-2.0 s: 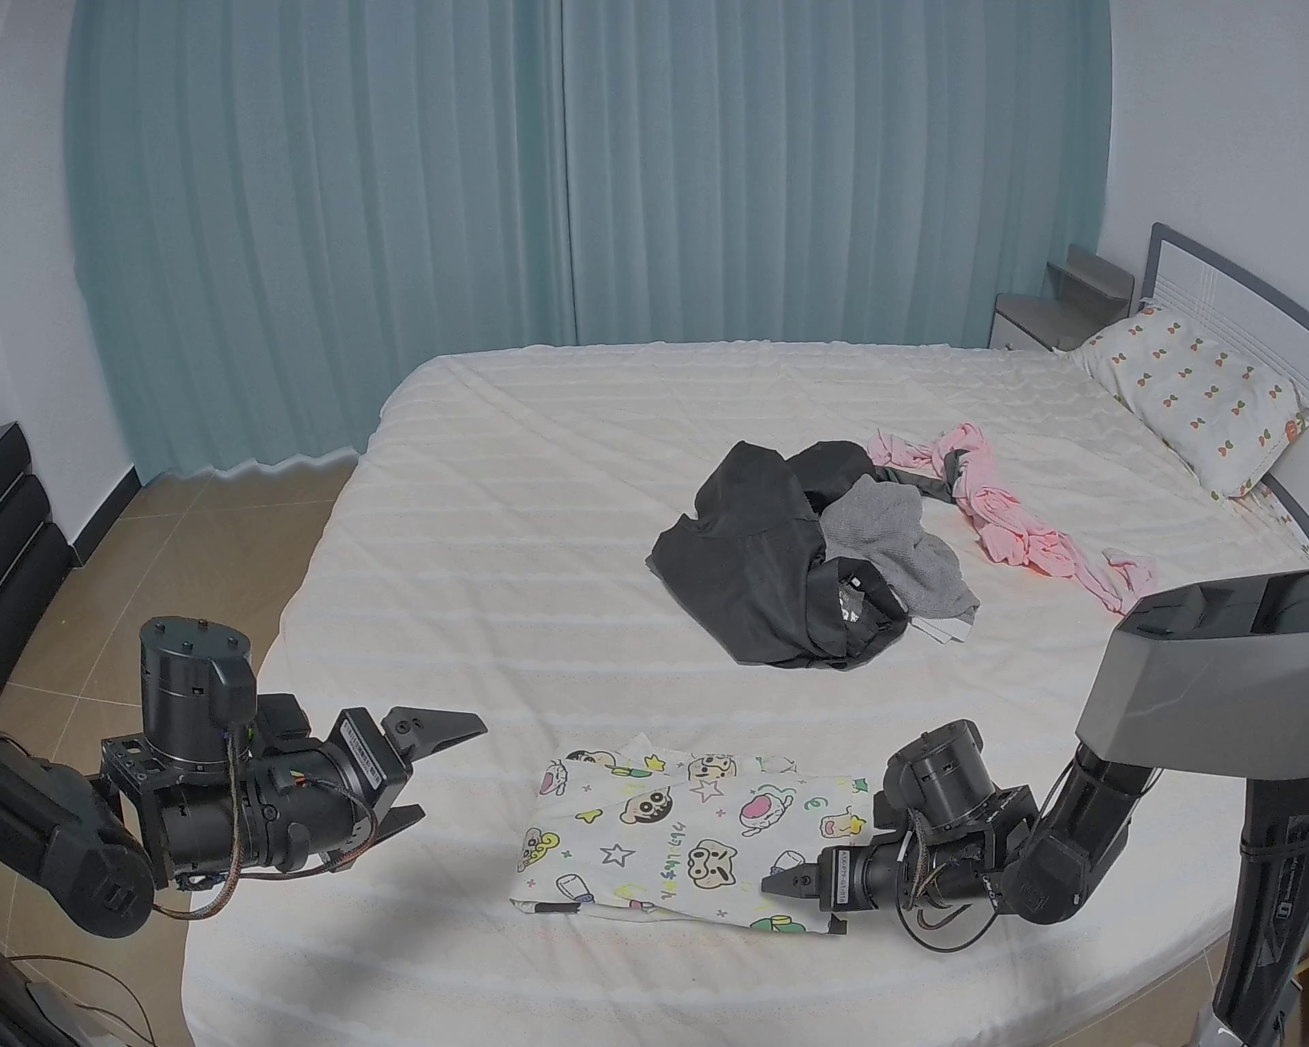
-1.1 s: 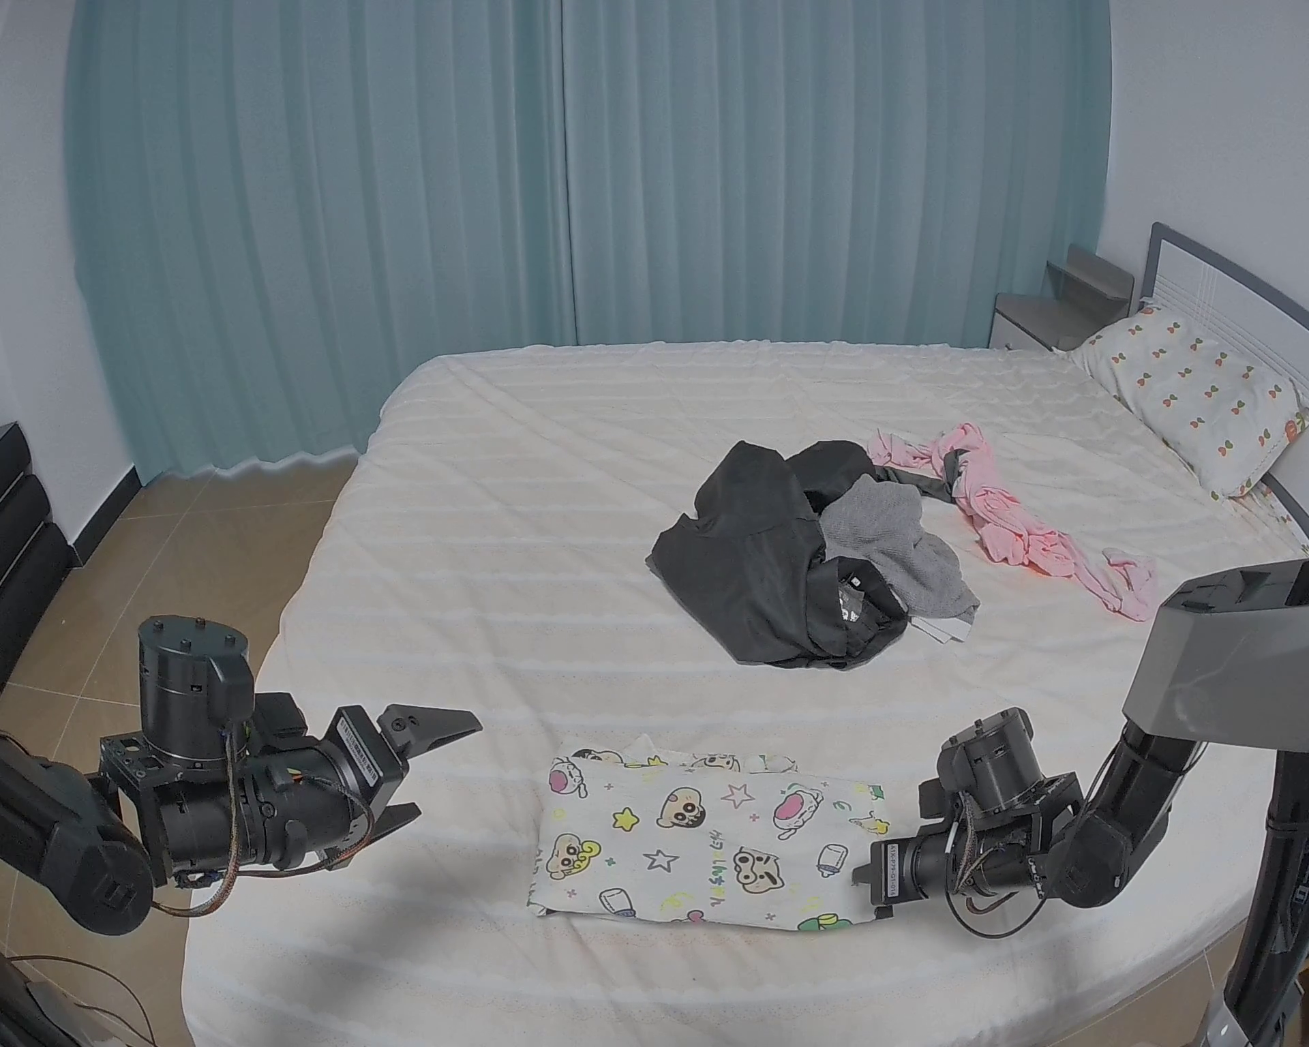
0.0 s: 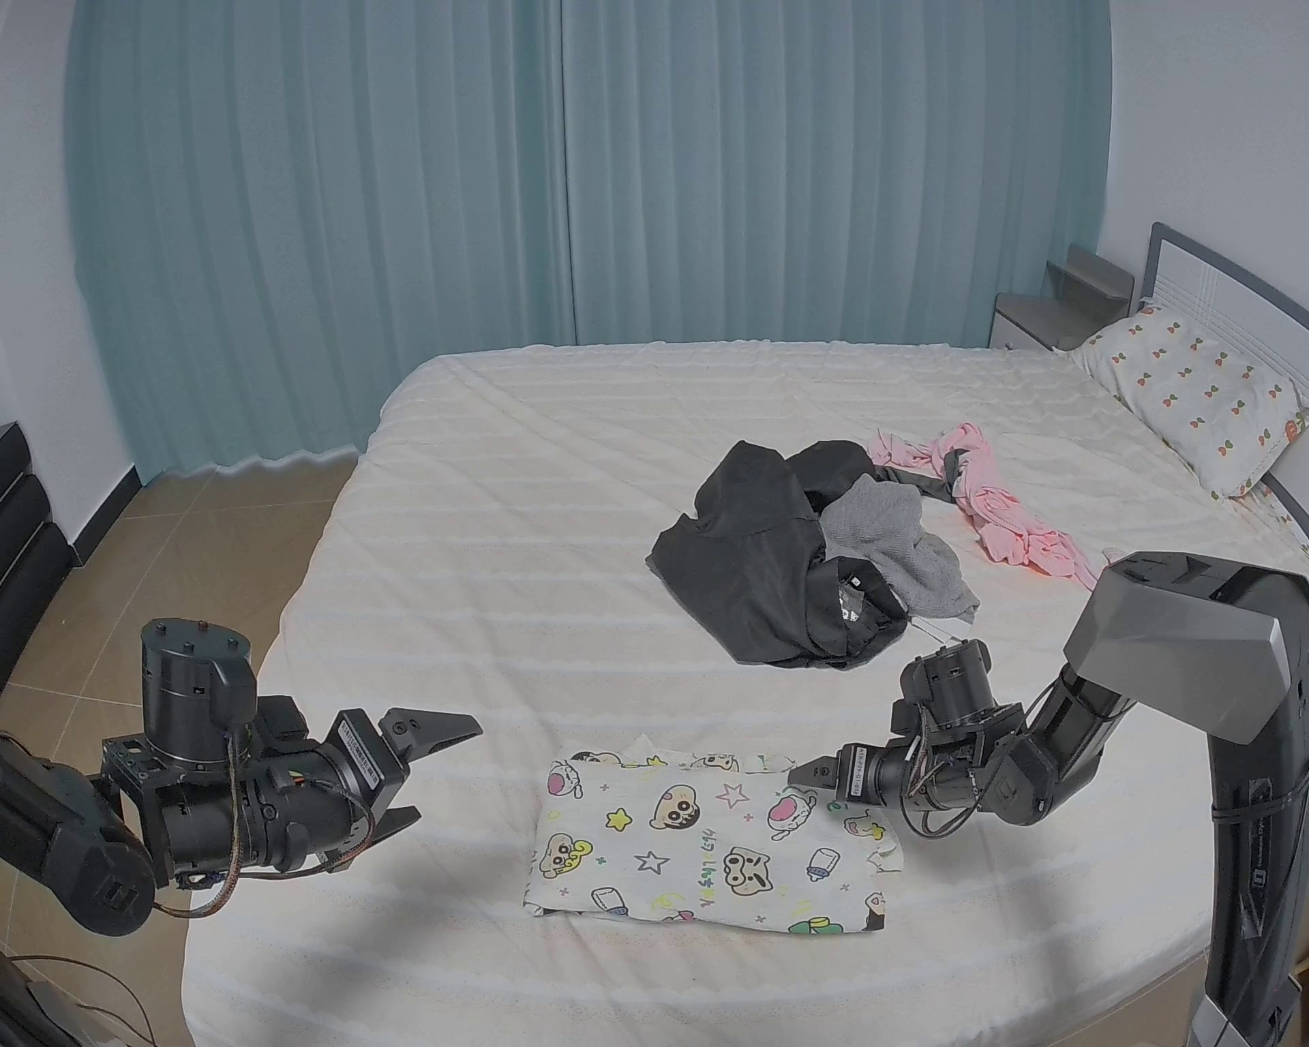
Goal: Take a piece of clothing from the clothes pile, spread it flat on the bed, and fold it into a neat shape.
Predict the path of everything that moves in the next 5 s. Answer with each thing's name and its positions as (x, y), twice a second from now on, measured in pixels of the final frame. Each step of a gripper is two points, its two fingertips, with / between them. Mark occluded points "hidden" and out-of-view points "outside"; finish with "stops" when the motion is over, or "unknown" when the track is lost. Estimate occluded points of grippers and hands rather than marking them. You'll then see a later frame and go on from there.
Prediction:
robot's left gripper: (416, 813)/(475, 733) (417, 815)/(476, 734) (419, 821)/(479, 742) (450, 818)/(532, 783) (500, 825)/(586, 824) (557, 842)/(621, 840) (596, 839)/(603, 839) (604, 817)/(611, 816) (593, 813)/(600, 812) stops
robot's right gripper: (792, 775)/(868, 787) (830, 756)/(833, 757) (849, 731)/(858, 735) (831, 752)/(904, 770) (791, 838)/(871, 841) (777, 833)/(845, 839) (802, 824)/(808, 826) (809, 821)/(815, 822) (797, 826)/(880, 823) (765, 842)/(840, 838) (779, 840)/(787, 840)

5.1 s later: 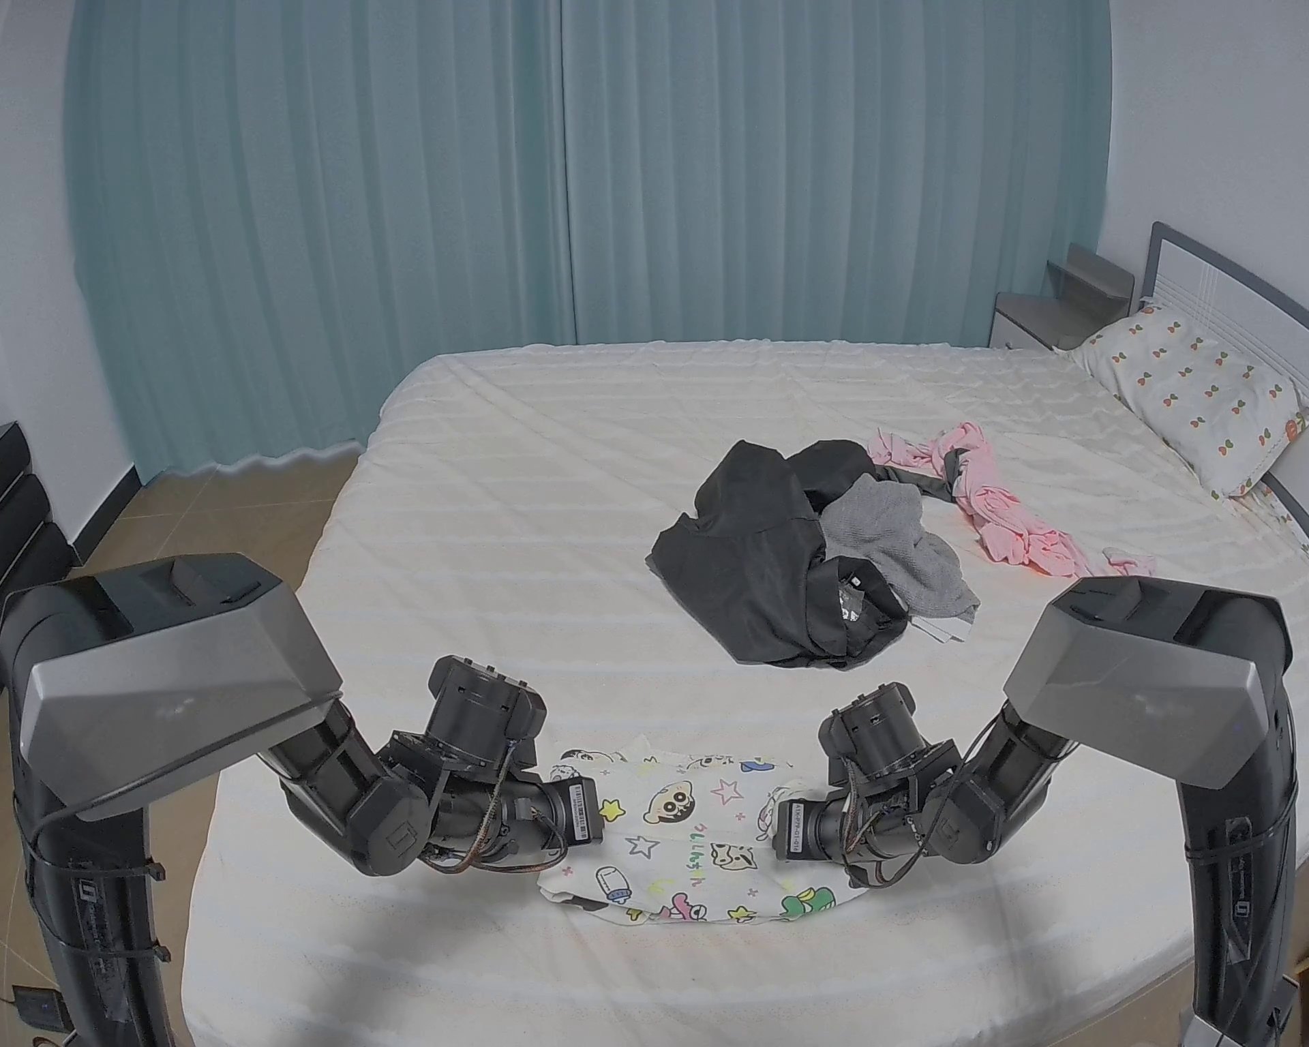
white cartoon-print garment: (704, 836) (709, 829) (722, 832) (722, 812) (730, 806) (741, 801) (752, 797) (752, 809) (747, 822) stops
robot's left gripper: (588, 823)/(595, 822) (594, 819)/(601, 818) (610, 819)/(617, 817) (616, 781)/(623, 779) (626, 773)/(633, 771) (647, 772)/(653, 770) (642, 774)/(649, 772) (581, 800)/(665, 772) (495, 780)/(583, 747) (357, 686)/(454, 644) (101, 741)/(176, 702)
robot's right gripper: (784, 836)/(792, 837) (780, 807)/(788, 809) (796, 804)/(805, 805) (795, 788)/(803, 790) (804, 780)/(812, 782) (830, 770)/(838, 772) (836, 772)/(844, 774) (806, 792)/(885, 806) (886, 741)/(968, 765) (1053, 664)/(1133, 686) (1242, 735)/(1304, 739)

